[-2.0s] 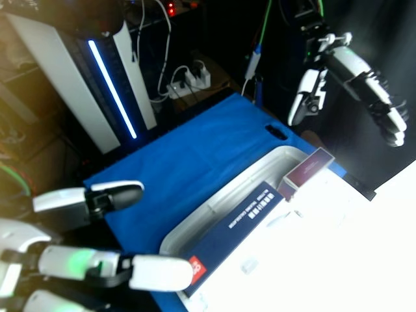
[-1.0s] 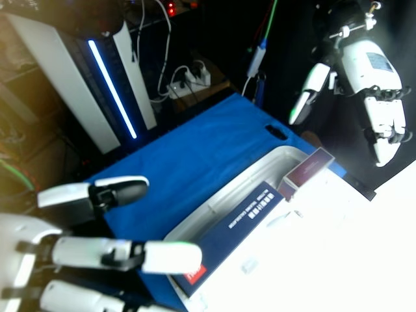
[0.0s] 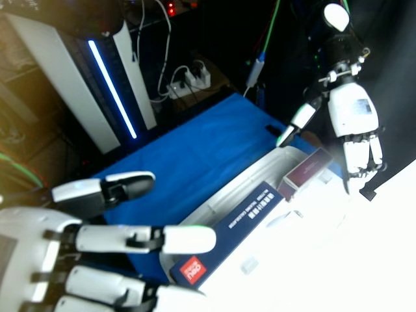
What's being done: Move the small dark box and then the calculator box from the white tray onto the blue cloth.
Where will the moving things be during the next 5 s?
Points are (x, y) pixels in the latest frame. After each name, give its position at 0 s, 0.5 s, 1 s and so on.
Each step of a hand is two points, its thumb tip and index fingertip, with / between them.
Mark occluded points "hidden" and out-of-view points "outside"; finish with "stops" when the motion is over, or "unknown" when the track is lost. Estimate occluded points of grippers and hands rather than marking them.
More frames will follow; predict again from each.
small dark maroon box: (306, 177) (306, 177) (304, 174) (306, 155) (278, 126) (248, 119) (230, 123) (229, 125) (232, 129) stops
left robot hand: (154, 179)/(215, 239) (153, 179)/(214, 237) (155, 174)/(216, 224) (155, 173)/(216, 222) (155, 173)/(216, 219) (157, 174)/(217, 218) (159, 176)/(218, 217) (161, 176)/(220, 214) (163, 176)/(223, 211) (176, 182)/(248, 224) (193, 190)/(279, 242)
right robot hand: (278, 146)/(350, 194) (298, 155)/(333, 190) (302, 159)/(324, 183) (304, 138)/(322, 166) (281, 106)/(293, 136) (253, 100)/(260, 128) (238, 106)/(242, 132) (236, 108)/(240, 135) (231, 112)/(240, 145) (232, 108)/(258, 145) (236, 103)/(281, 141)

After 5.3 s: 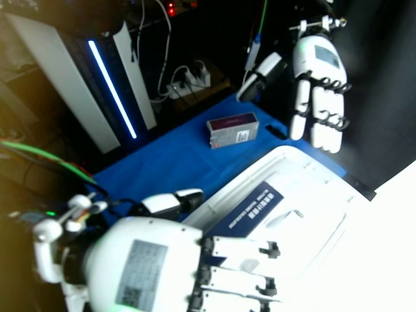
navy and white calculator box: (228, 239) (228, 239) (223, 236) (224, 227) (217, 209) (194, 183) (172, 165) (165, 164) (166, 166) (170, 165) (173, 167)
left robot hand: (203, 195)/(298, 252) (204, 204)/(290, 262) (194, 220)/(266, 267) (190, 220)/(258, 256) (183, 197)/(253, 225) (164, 162)/(230, 186) (140, 140)/(199, 160) (137, 138)/(190, 156) (143, 142)/(190, 160) (148, 143)/(203, 162) (150, 140)/(216, 156)
right robot hand: (239, 99)/(295, 139) (240, 96)/(305, 133) (239, 93)/(307, 130) (239, 96)/(307, 132) (242, 105)/(308, 144) (251, 113)/(323, 150) (254, 114)/(331, 151) stops

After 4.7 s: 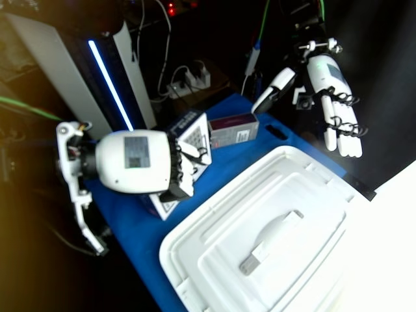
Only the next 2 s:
left robot hand: (150, 142)/(209, 161) (150, 138)/(220, 150) (154, 136)/(235, 137) (166, 141)/(255, 138) (170, 131)/(258, 121)

